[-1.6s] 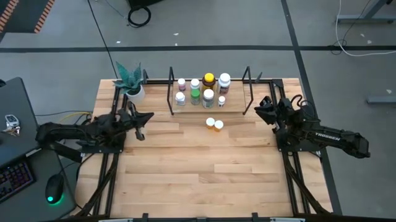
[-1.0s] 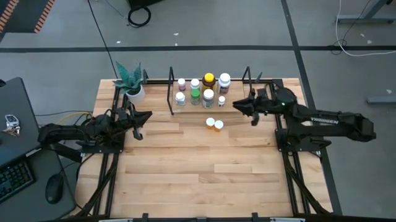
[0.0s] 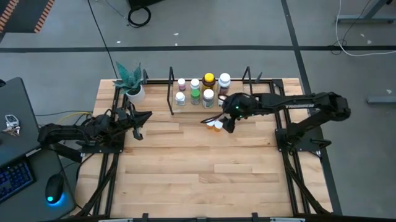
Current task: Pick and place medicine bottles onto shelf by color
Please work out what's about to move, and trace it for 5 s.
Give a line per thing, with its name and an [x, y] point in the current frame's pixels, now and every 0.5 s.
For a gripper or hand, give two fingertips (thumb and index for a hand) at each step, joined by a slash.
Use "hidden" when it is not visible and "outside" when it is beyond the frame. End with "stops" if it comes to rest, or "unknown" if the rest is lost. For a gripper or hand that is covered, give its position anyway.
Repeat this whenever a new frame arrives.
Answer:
robot's right gripper: [219, 121]/[224, 112] [218, 127]/[222, 116] [218, 129]/[222, 116] [216, 131]/[219, 118] [217, 128]/[221, 115] [213, 127]/[216, 115] [215, 130]/[217, 117] [216, 133]/[218, 120] [217, 133]/[219, 122] [216, 132]/[218, 123] [217, 129]/[218, 122]

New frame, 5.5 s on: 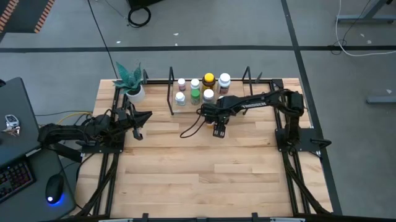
robot's right gripper: [218, 129]/[220, 121] [224, 123]/[226, 115] [229, 109]/[232, 102] [230, 100]/[232, 93] [231, 101]/[233, 95] [232, 101]/[235, 95] [232, 101]/[235, 95] [231, 102]/[235, 94] [230, 99]/[234, 90] [225, 105]/[227, 93] [230, 113]/[231, 103]

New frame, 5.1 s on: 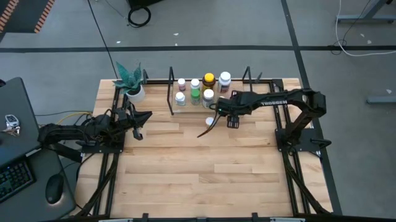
robot's right gripper: [231, 115]/[232, 105] [233, 110]/[235, 101] [234, 106]/[236, 96] [234, 103]/[236, 93] [219, 112]/[222, 102] [205, 120]/[207, 109] [194, 126]/[196, 115] [188, 131]/[189, 120] [197, 128]/[199, 117] [204, 127]/[206, 113] [206, 126]/[209, 114]

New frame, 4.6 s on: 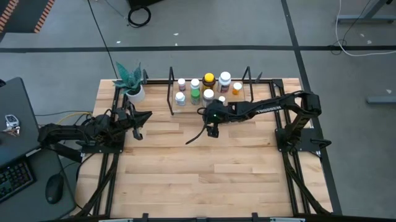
robot's right gripper: [204, 127]/[206, 113] [206, 126]/[209, 114] [207, 125]/[209, 115] [207, 123]/[209, 115] [211, 122]/[213, 113] [222, 117]/[226, 109] [225, 109]/[233, 104] [228, 106]/[236, 103] [228, 107]/[237, 104] [231, 103]/[240, 101] [231, 103]/[241, 100]

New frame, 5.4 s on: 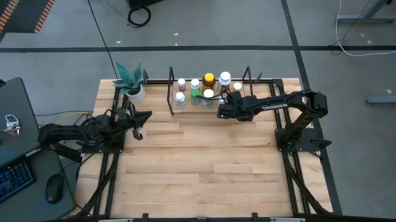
robot's left gripper: [152, 112]/[152, 113] [152, 112]/[152, 113] [152, 112]/[152, 113] [152, 112]/[152, 113] [152, 112]/[152, 113] [152, 112]/[152, 113] [152, 112]/[152, 113] [152, 112]/[152, 113] [152, 116]/[153, 117] [153, 117]/[153, 118] [153, 120]/[153, 121]
robot's right gripper: [231, 102]/[242, 99] [225, 99]/[236, 95] [219, 95]/[227, 87] [236, 103]/[240, 94] [248, 111]/[249, 101] [249, 118]/[249, 109] [248, 121]/[248, 113] stops

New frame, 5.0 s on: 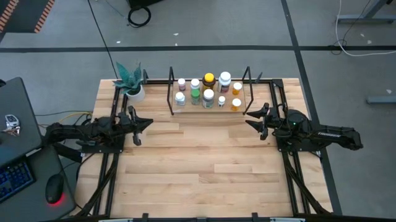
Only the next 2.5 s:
human hand: outside outside outside [38, 204]/[46, 189] [42, 193]/[49, 177] [44, 192]/[51, 176]

